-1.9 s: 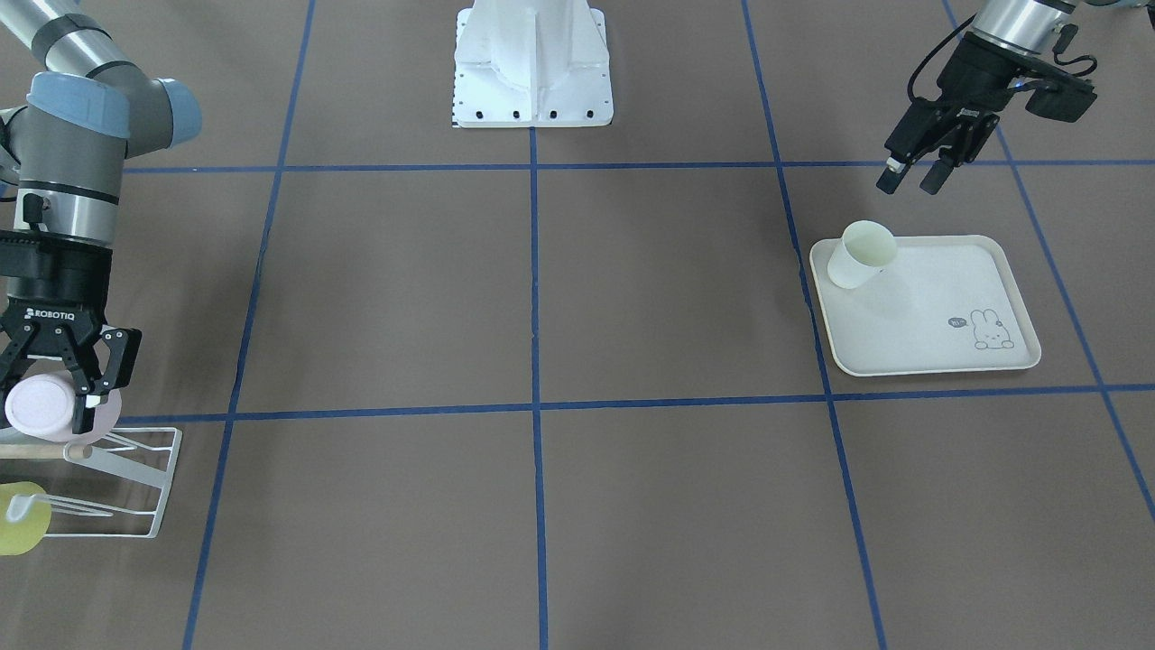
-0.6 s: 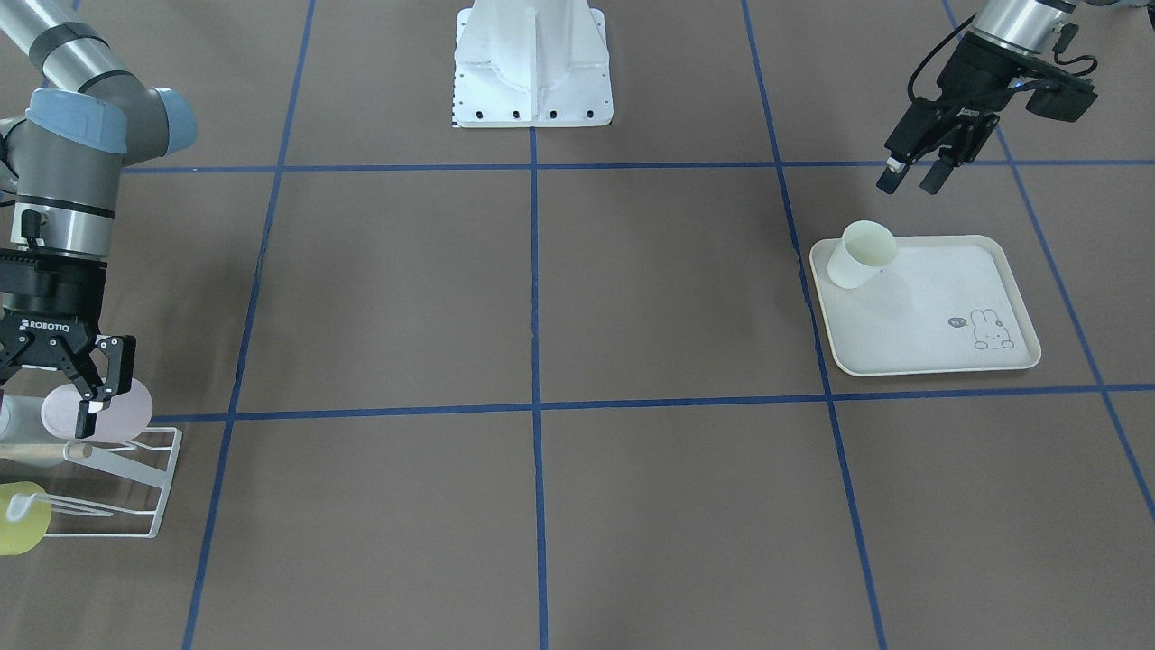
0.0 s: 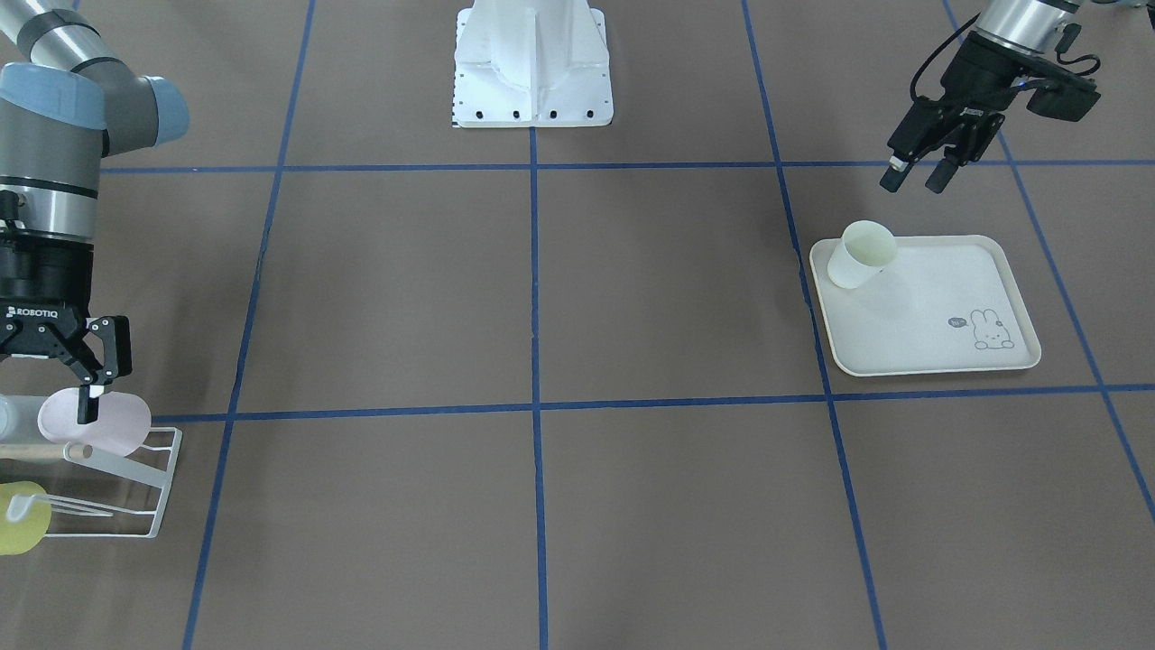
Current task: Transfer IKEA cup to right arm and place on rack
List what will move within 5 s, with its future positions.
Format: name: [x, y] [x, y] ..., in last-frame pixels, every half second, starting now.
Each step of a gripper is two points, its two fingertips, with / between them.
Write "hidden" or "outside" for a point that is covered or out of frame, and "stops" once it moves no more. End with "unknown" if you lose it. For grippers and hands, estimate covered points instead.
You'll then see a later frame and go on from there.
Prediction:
robot's left gripper: [931, 190]/[888, 189] [954, 178]/[902, 175] [951, 182]/[898, 176] [958, 180]/[906, 172] [940, 203]/[885, 198] [941, 226]/[885, 223] [933, 241]/[883, 238] [924, 250]/[880, 248] [917, 252]/[876, 250] [906, 251]/[869, 250] [891, 249]/[873, 248]
robot's right gripper: [80, 423]/outside [82, 372]/outside [125, 320]/[33, 340] [178, 288]/[100, 314] [192, 279]/[117, 307] stops

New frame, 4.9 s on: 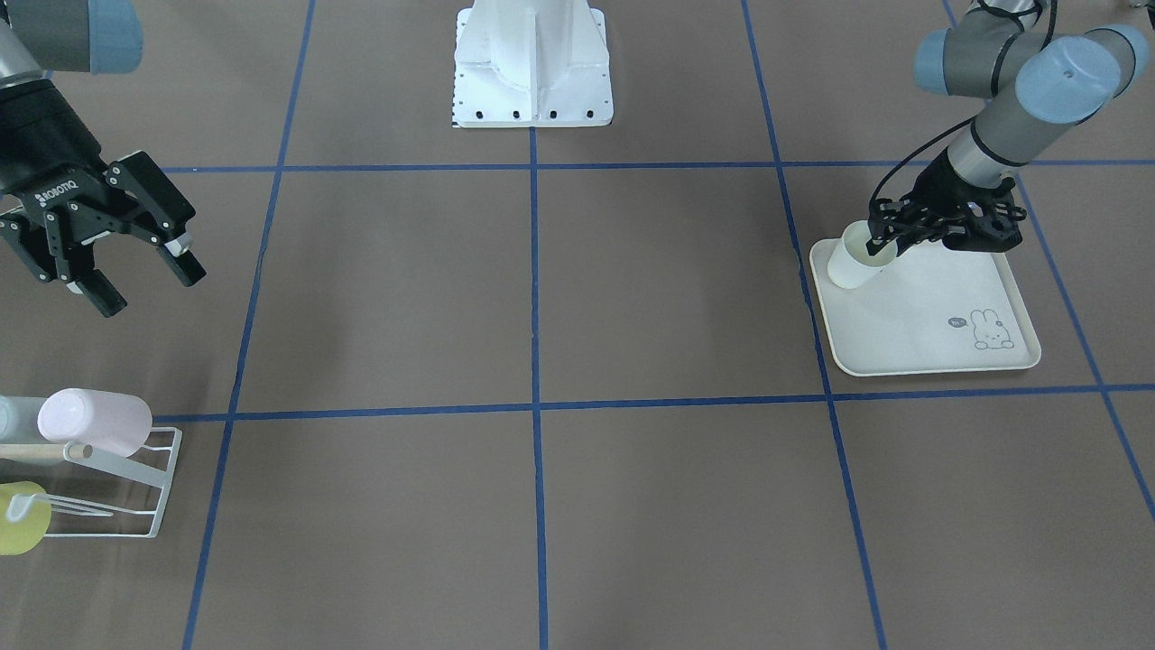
pale cream cup: [861, 255] [890, 250] [943, 290] [996, 338] [891, 296] [786, 254] [706, 207] [691, 196] [675, 185] [657, 175] [640, 168]
robot's left gripper: [896, 250]/[868, 248] [907, 244]/[906, 244] [1004, 260]/[1003, 260] [1008, 310]/[1007, 311] [861, 311]/[861, 312] [771, 251]/[772, 251] [697, 188]/[698, 188] [691, 169]/[693, 169] [672, 171]/[674, 171] [644, 162]/[645, 162] [629, 155]/[630, 155]
robot's right gripper: [195, 283]/[121, 310] [196, 281]/[121, 309] [203, 274]/[130, 304] [299, 258]/[235, 289] [426, 222]/[366, 257] [545, 187]/[486, 230] [616, 189]/[570, 237] [622, 185]/[594, 234] [631, 177]/[610, 226] stops

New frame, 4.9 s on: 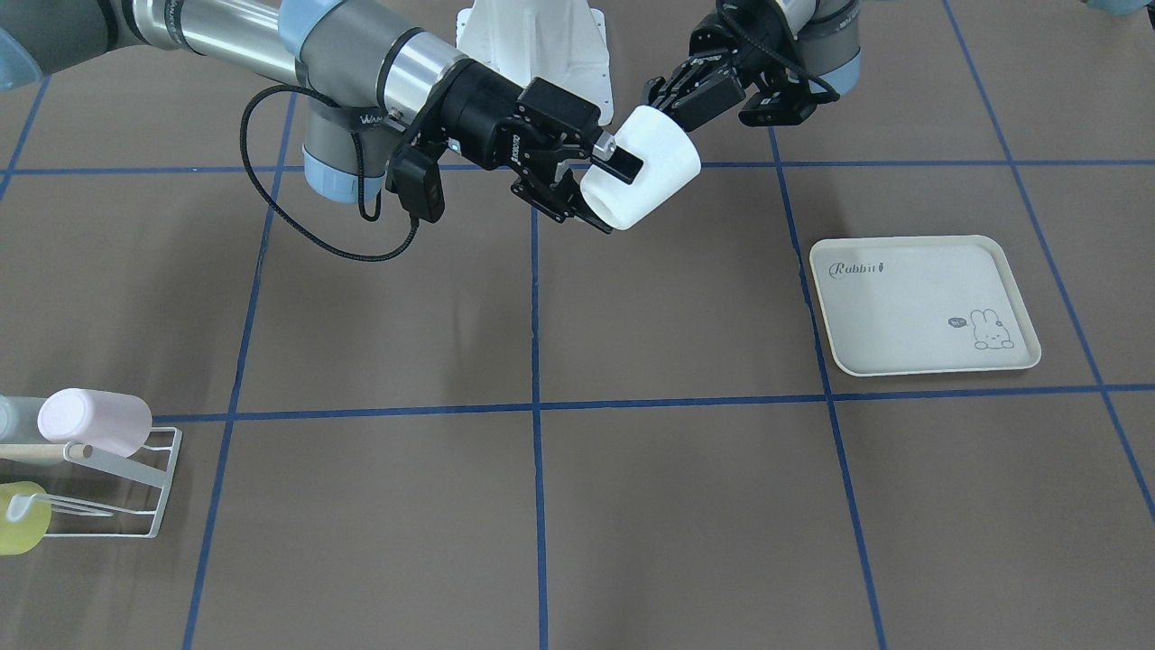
pale cream cup: [641, 168] [637, 167] [634, 166] [613, 181] [592, 196] [403, 317] [193, 438] [29, 512] [18, 507] stops
robot's left gripper: [631, 156]/[632, 156] [625, 156]/[626, 156] [623, 158]/[624, 158] [616, 155]/[628, 155] [623, 142]/[665, 135] [688, 132]/[717, 114] [768, 163]/[779, 146] [868, 180]/[862, 166] [948, 174]/[928, 163] stops
robot's right gripper: [637, 178]/[616, 226] [639, 176]/[617, 223] [641, 178]/[621, 222] [643, 189]/[628, 220] [605, 217]/[591, 250] [423, 338]/[413, 363] [182, 485]/[145, 497] outside [1, 547]/outside [14, 538]/outside [3, 546]/outside

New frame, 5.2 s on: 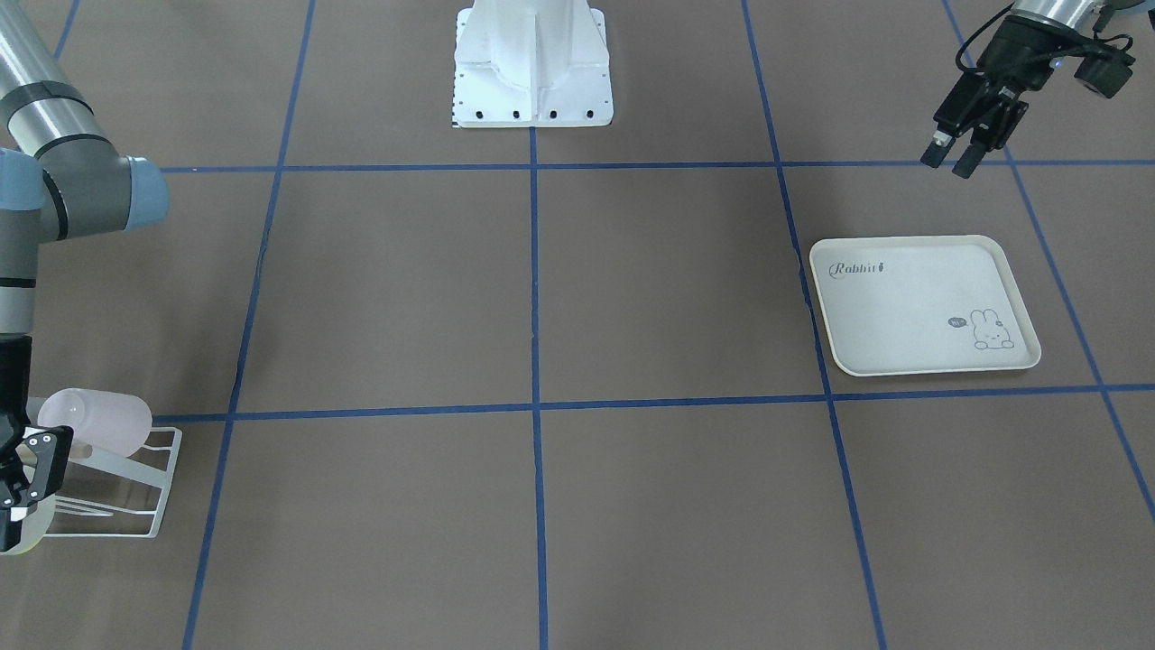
pale cream cup: [7, 506] [14, 505] [21, 504] [31, 507] [50, 519] [58, 524] stops
robot's left gripper: [958, 176]/[928, 166] [959, 177]/[929, 167] [960, 178]/[929, 169] [959, 177]/[928, 168] [973, 173]/[940, 162] [1132, 154]/[1067, 143] outside/[1153, 131] outside outside outside outside/[1151, 182]
robot's right gripper: outside outside [21, 539]/outside [34, 527]/outside [45, 515]/outside outside outside outside outside outside outside

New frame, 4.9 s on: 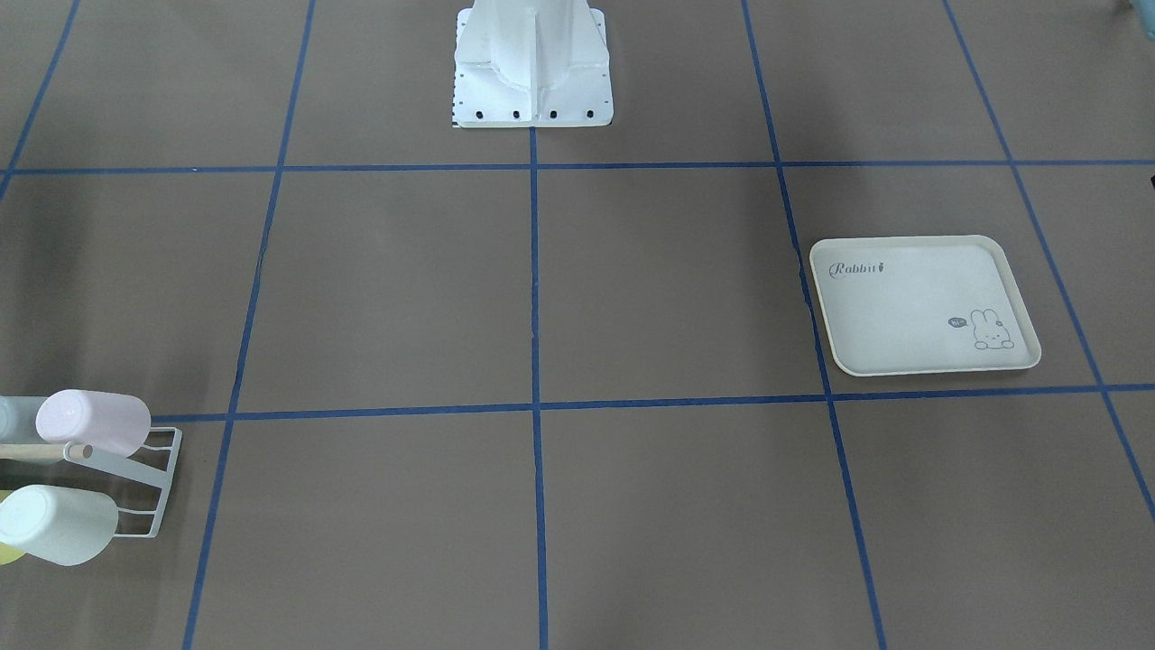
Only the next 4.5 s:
robot's left gripper: outside outside/[1150, 179] outside outside outside outside outside outside stops

